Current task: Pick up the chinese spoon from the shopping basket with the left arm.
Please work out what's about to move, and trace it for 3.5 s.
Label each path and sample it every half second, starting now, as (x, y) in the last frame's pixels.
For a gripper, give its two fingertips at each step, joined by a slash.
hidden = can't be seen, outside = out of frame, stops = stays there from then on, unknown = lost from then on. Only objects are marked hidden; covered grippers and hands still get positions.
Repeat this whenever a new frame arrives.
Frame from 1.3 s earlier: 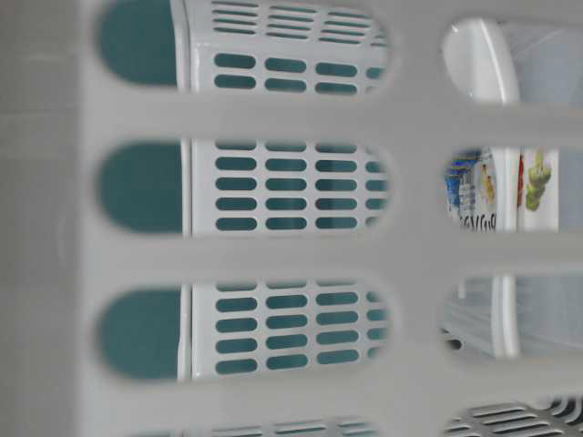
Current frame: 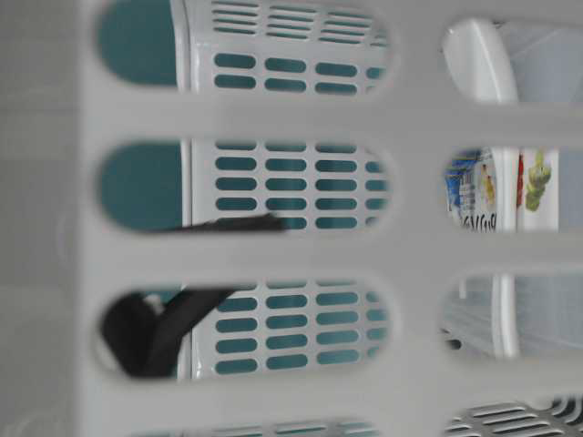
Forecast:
black robot gripper: (284, 224)/(271, 257) (381, 207)/(361, 236) (478, 189)/(450, 215) (558, 175)/(523, 198) outside outside outside outside

